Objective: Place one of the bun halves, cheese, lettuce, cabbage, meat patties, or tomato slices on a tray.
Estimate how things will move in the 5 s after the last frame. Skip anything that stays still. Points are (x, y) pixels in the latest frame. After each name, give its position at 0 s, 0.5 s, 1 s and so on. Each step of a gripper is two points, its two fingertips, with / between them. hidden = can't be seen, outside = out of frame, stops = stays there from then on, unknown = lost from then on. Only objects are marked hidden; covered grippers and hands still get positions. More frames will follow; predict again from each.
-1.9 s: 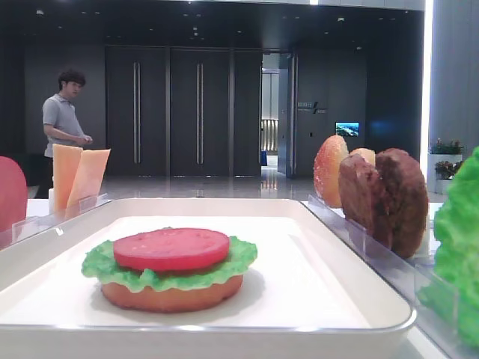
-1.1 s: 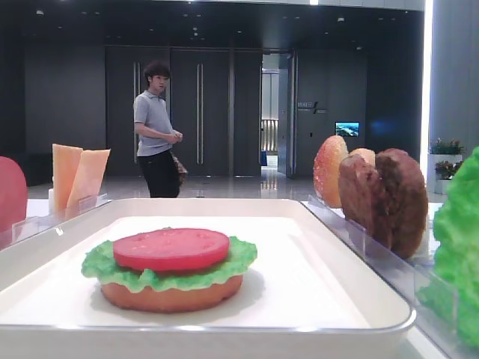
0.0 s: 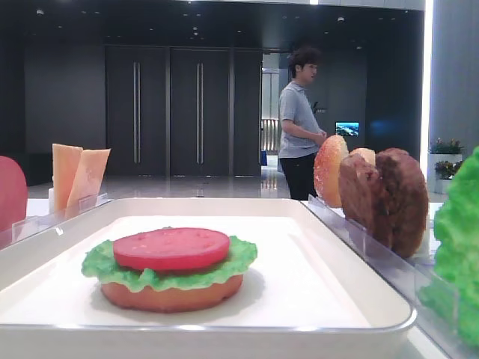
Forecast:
robot's right gripper: outside outside outside outside (475, 15)/outside (359, 54)/(404, 58) (346, 85)/(391, 88) (322, 118)/(367, 123) (318, 144)/(362, 147) (318, 162)/(361, 164) (319, 164)/(362, 165)

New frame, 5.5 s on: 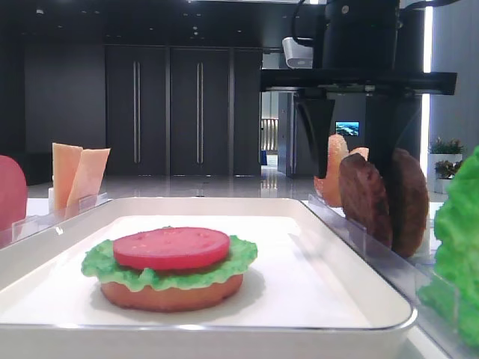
brown meat patty: (365, 202) (369, 202) (371, 193) (365, 151) (295, 121) (207, 112) (183, 128) (165, 150) (146, 176) (154, 182) (154, 196)
robot's right gripper: (320, 181)/(362, 181) (347, 181)/(362, 180) (357, 179)/(371, 178) (353, 130)/(368, 130) (293, 82)/(308, 85) (188, 71)/(203, 81) (159, 98)/(174, 112) (172, 114)/(185, 127) (156, 140)/(169, 153) (163, 150)/(176, 163) (167, 160)/(179, 172)

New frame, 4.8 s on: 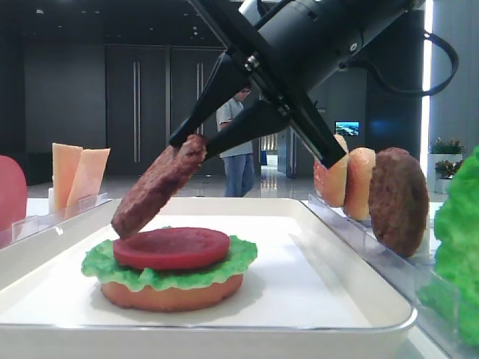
brown meat patty: (159, 186) (152, 200) (153, 200) (163, 206) (172, 219) (176, 228) (177, 234) stops
robot's right gripper: (169, 150)/(181, 163) (165, 165)/(178, 178) (166, 166)/(178, 179) (160, 161)/(191, 192) (178, 183)/(222, 219) (199, 167)/(244, 199) (240, 95)/(285, 121) (319, 55)/(364, 70) (478, 62)/outside outside outside

